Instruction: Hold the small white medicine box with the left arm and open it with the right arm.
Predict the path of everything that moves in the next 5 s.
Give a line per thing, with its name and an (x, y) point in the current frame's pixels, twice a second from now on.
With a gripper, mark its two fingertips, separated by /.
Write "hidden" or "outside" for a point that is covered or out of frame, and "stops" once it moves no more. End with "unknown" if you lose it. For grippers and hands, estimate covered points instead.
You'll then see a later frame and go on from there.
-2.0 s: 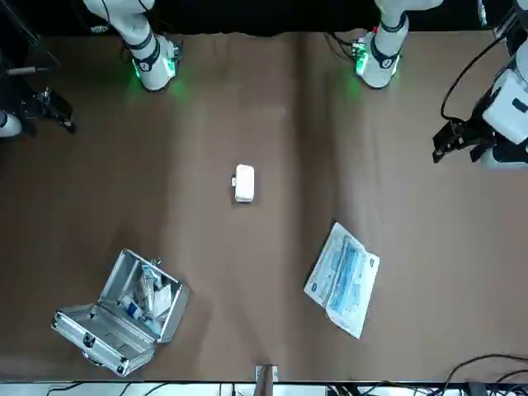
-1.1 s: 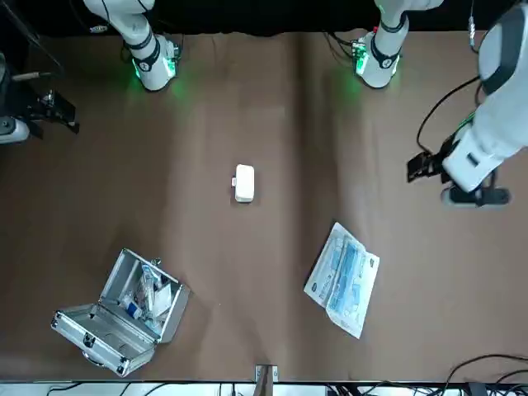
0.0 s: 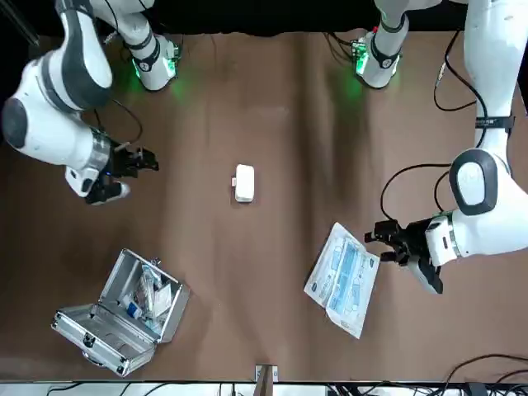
left gripper: (158, 168)/(157, 164) (178, 174)/(177, 171) (198, 180)/(198, 177) (213, 185)/(212, 183) (216, 188)/(215, 186) (219, 191)/(218, 189) (222, 192)/(222, 190) (225, 191)/(225, 188) (229, 189)/(229, 186) (232, 188)/(231, 185) (233, 186)/(232, 184)
right gripper: (365, 238)/(381, 257) (353, 231)/(362, 256) (340, 223)/(343, 255) (327, 213)/(325, 249) (311, 200)/(306, 233) (296, 187)/(287, 217) (282, 180)/(272, 209) (269, 183)/(260, 210) (258, 185)/(249, 211) (253, 183)/(246, 209) (251, 184)/(244, 207)

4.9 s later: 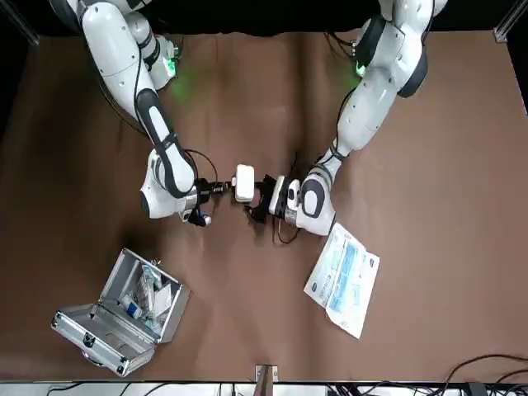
left gripper: (233, 186)/(232, 184) (235, 184)/(234, 181) (236, 183)/(235, 179) (237, 180)/(236, 176) (238, 179)/(238, 172) (238, 178)/(238, 172) (240, 177)/(241, 170) (243, 177)/(244, 168) (245, 176)/(246, 168) stops

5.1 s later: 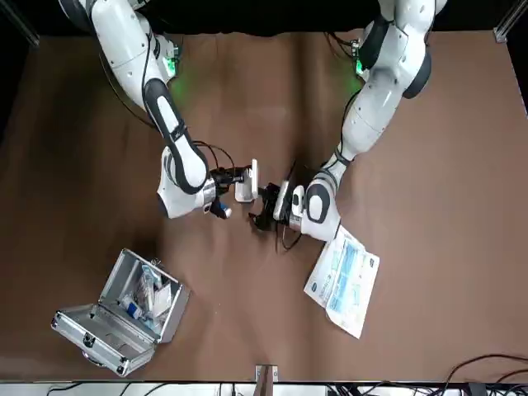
left gripper: (249, 175)/(251, 167) (254, 177)/(255, 171) (258, 179)/(260, 174) (262, 180)/(264, 176) (264, 180)/(266, 177) (265, 184)/(266, 182) (252, 191)/(253, 189) (210, 198)/(211, 195) (169, 204)/(169, 201) (134, 198)/(134, 194) (99, 172)/(97, 166)
right gripper: (257, 189)/(249, 215) (283, 196)/(276, 225) (309, 203)/(302, 235) (334, 209)/(328, 244) (355, 212)/(351, 249) (369, 215)/(367, 256) (375, 219)/(376, 259) (382, 223)/(389, 255) (388, 227)/(402, 250) (395, 230)/(414, 242) (402, 225)/(406, 228)

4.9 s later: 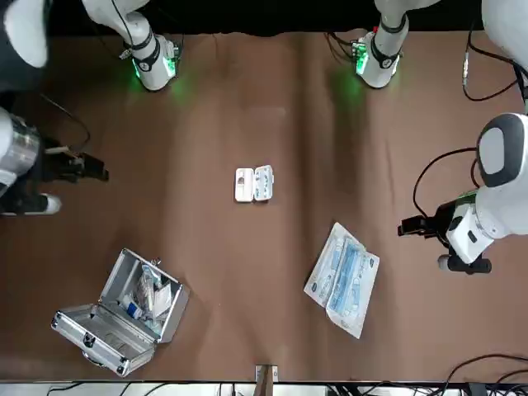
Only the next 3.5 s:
left gripper: (107, 179)/(106, 174) (90, 159)/(89, 152) (91, 147)/(89, 140) (92, 140)/(90, 133) stops
right gripper: (398, 231)/(403, 233) (411, 204)/(414, 209) (422, 173)/(425, 178) (431, 155)/(433, 160) (437, 160)/(439, 165) (447, 161)/(450, 166) (447, 164)/(450, 170) (446, 166)/(449, 172)

